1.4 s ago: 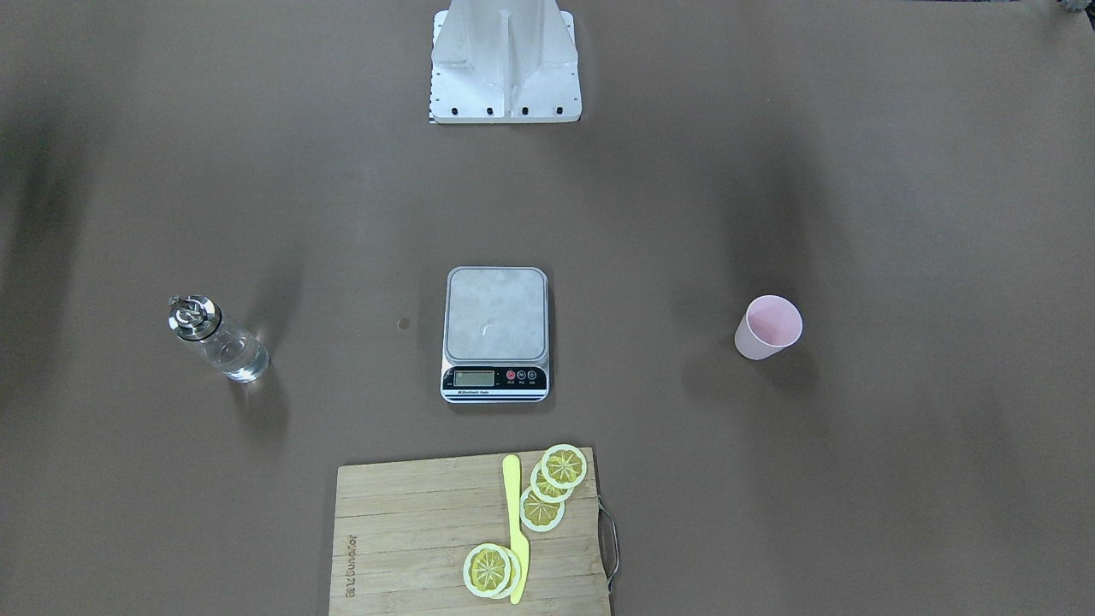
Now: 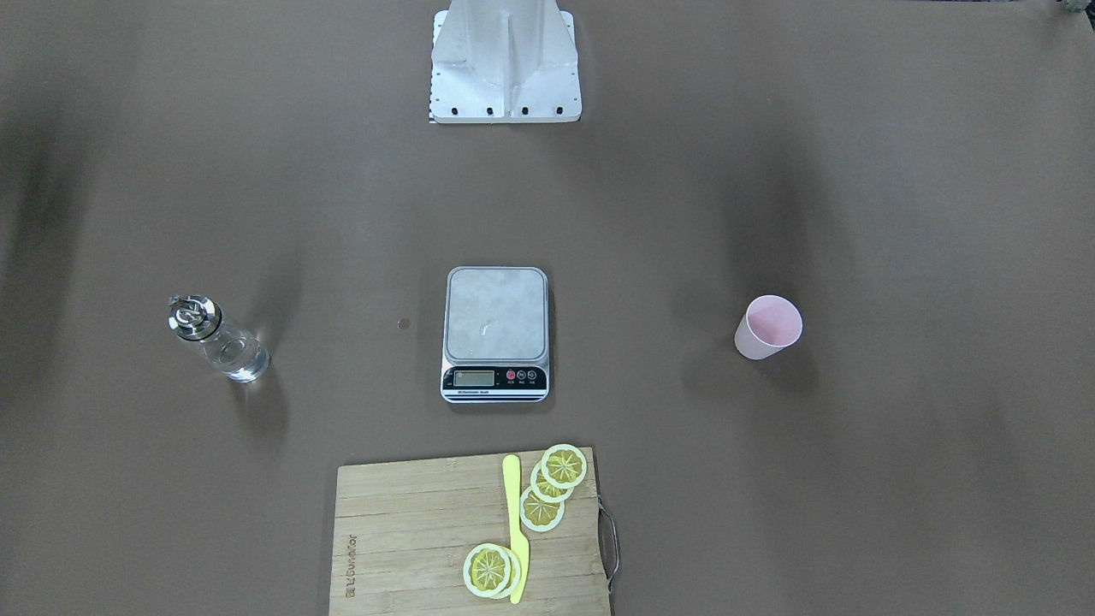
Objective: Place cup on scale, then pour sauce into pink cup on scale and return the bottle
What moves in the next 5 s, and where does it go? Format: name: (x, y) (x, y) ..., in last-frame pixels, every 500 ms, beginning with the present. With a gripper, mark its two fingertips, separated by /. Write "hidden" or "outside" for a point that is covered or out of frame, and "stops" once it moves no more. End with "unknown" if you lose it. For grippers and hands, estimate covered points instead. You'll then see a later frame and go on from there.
robot's left gripper: outside outside outside outside outside outside outside (1039, 255)/(975, 264) (886, 288)/(827, 302) (841, 304)/(786, 315) (819, 311)/(767, 321)

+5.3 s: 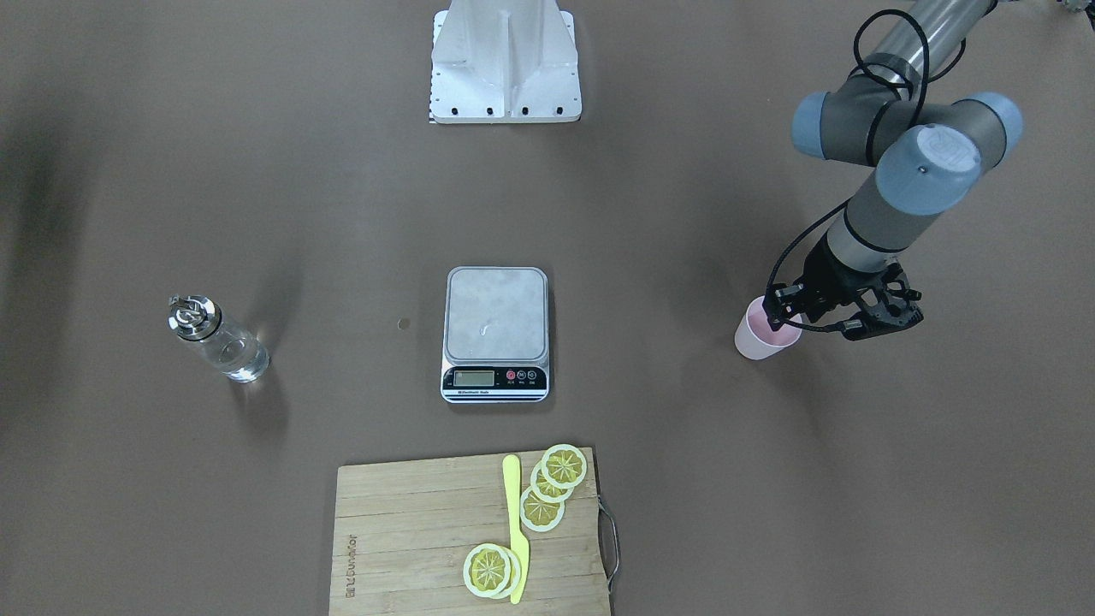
pink cup: (768, 327) (757, 324) (747, 322) (724, 318) (631, 304) (570, 299) (523, 298) (509, 296) stops
robot's left gripper: (811, 316)/(769, 324) (791, 328)/(776, 331) (779, 323)/(778, 323) (751, 314)/(749, 315) (662, 296)/(660, 296) (569, 289)/(568, 290) (538, 290)/(536, 291) (530, 284)/(529, 284) (537, 278)/(516, 286) (556, 253)/(495, 273) (619, 226)/(554, 245)

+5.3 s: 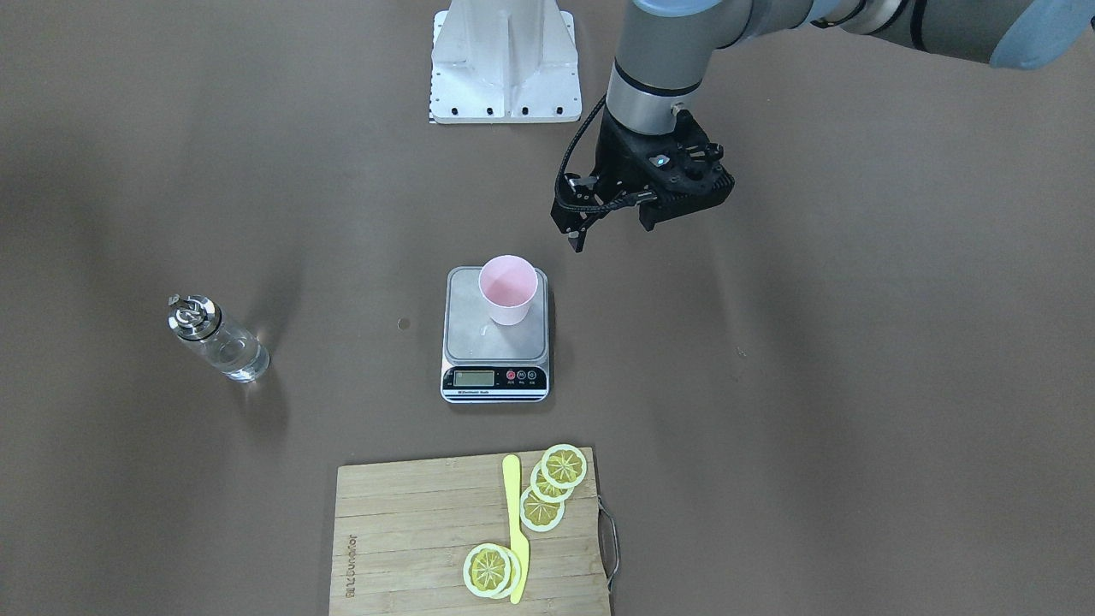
robot's left gripper: (643, 226)/(578, 245) (657, 229)/(591, 247) (667, 230)/(602, 250) (668, 230)/(603, 250) stops
robot's right gripper: outside (41, 195)/outside (115, 215)/(33, 255) (149, 222)/(73, 253) (185, 236)/(112, 262) (206, 271)/(137, 294) (231, 283)/(164, 305) (230, 294)/(162, 314) (238, 305)/(170, 322) (253, 318)/(187, 331) (257, 327)/(191, 338)

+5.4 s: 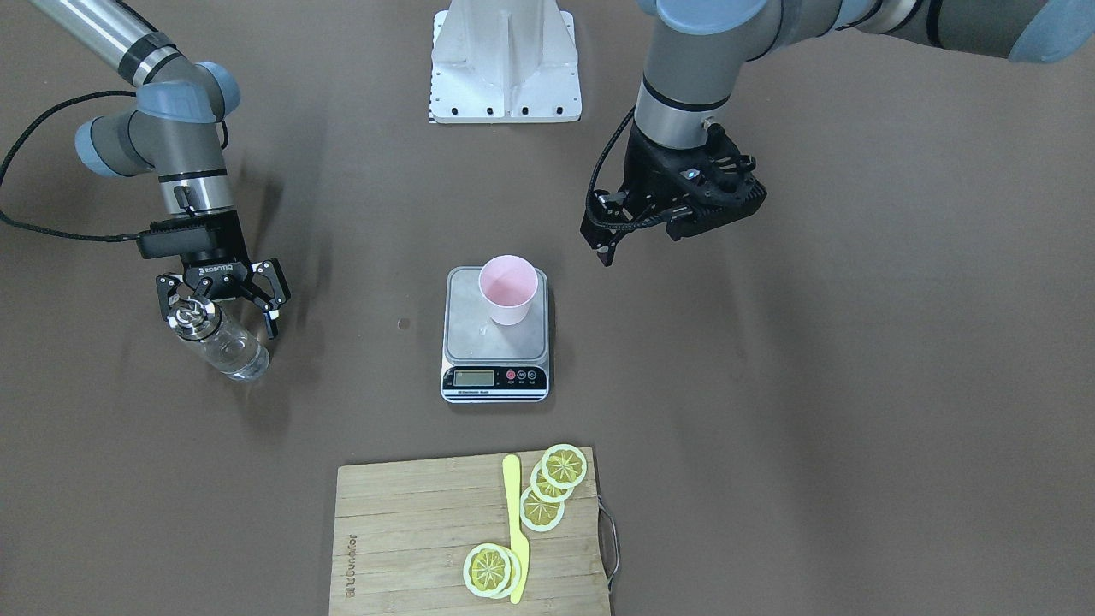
clear glass bottle with metal spout: (219, 339) (219, 339) (219, 339) (219, 340) (219, 341) (219, 342) (221, 357) (223, 374) (226, 392) (217, 395) (239, 391)
robot's left gripper: (670, 237)/(607, 259) (670, 237)/(607, 259) (669, 237)/(606, 259) (668, 237)/(605, 259) (668, 237)/(605, 259) (667, 237)/(604, 259) (668, 237)/(605, 259) (670, 239)/(607, 261) (671, 240)/(608, 262) (680, 244)/(616, 267) (771, 265)/(699, 279)
robot's right gripper: (270, 338)/(204, 348) (269, 342)/(203, 351) (265, 344)/(200, 353) (262, 346)/(200, 355) (258, 351)/(206, 358) (256, 355)/(208, 362) (256, 375)/(205, 386) (261, 393)/(205, 405) (268, 404)/(210, 417) (260, 406)/(200, 421) (278, 403)/(217, 421)

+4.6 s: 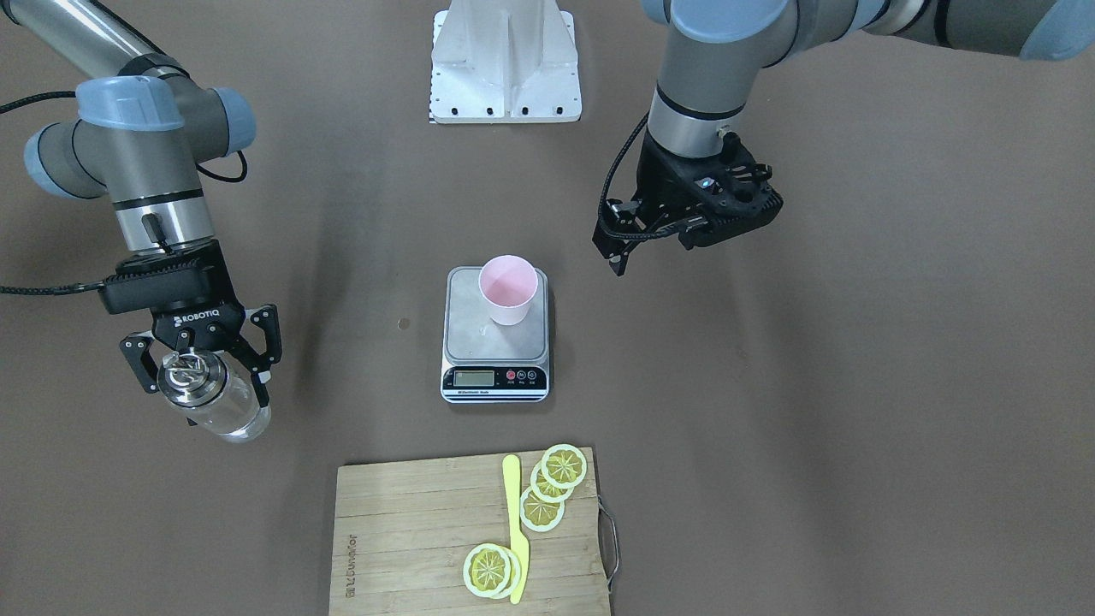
clear glass bottle with metal spout: (216, 395) (243, 391) (291, 366) (334, 338) (361, 318) (359, 317) (368, 317) (378, 317) (387, 318) (394, 313) (400, 306)
robot's left gripper: (685, 246)/(621, 269) (791, 268)/(717, 280) (933, 295)/(850, 302) (1018, 312)/(931, 320) (1093, 317)/(1002, 328) outside/(1053, 327) outside/(1072, 324) stops
robot's right gripper: (261, 406)/(200, 421) (283, 403)/(221, 421) (318, 385)/(258, 404) (364, 353)/(315, 365) (362, 341)/(324, 345) (350, 339)/(322, 337) (355, 338)/(333, 333) (374, 339)/(356, 333) (370, 344)/(355, 336) (373, 338)/(362, 327) (376, 330)/(368, 317)

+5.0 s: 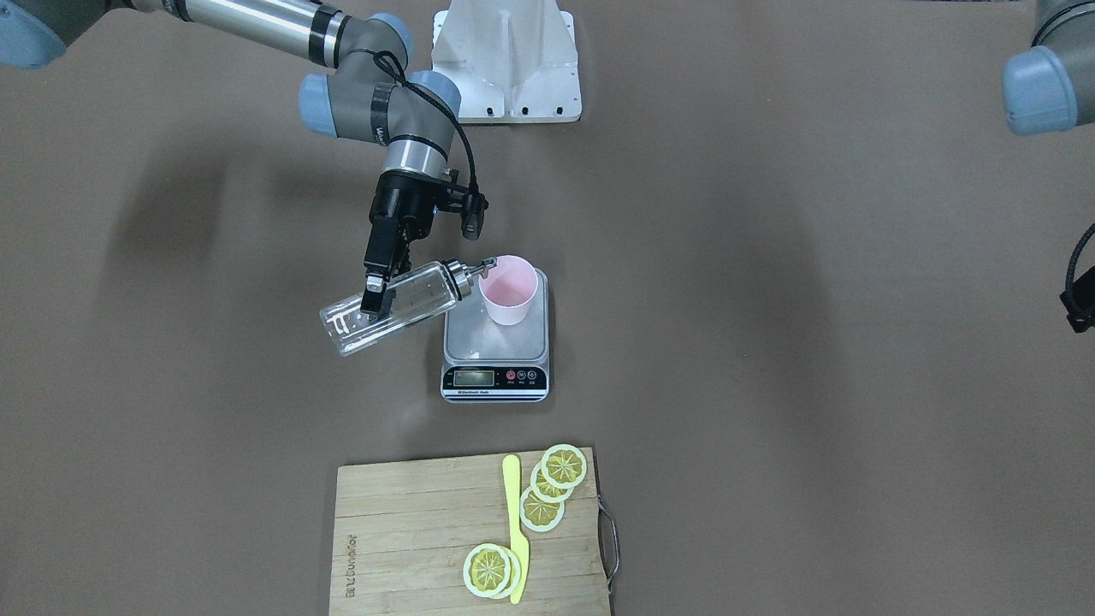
clear glass bottle with metal spout: (400, 306) (402, 305) (403, 304) (402, 303) (386, 304) (365, 306) (305, 319) (246, 332) (204, 345) (175, 359) (152, 371)
robot's right gripper: (376, 330)/(368, 317) (375, 327)/(370, 312) (375, 326)/(370, 310) (382, 329)/(371, 317) (387, 328)/(366, 320) (368, 332)/(330, 329) (339, 339)/(284, 343) (287, 355)/(228, 362) (230, 365)/(173, 373) (201, 384)/(147, 389) (196, 383)/(144, 389)

